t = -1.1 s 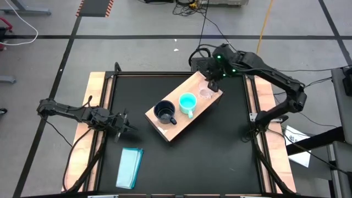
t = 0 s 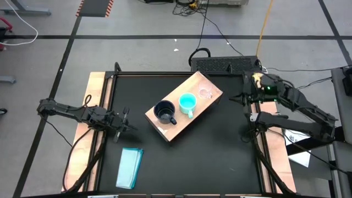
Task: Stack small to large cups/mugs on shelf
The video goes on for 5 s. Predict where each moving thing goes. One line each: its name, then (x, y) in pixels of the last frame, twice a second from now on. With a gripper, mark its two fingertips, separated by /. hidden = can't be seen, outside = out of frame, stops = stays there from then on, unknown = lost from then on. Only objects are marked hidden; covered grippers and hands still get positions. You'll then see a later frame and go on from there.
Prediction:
right gripper: (229, 100)/(229, 98) (227, 102)/(227, 101) (225, 105)/(224, 103) (222, 107)/(222, 106) (221, 117)/(221, 116) (220, 122)/(220, 121) stops

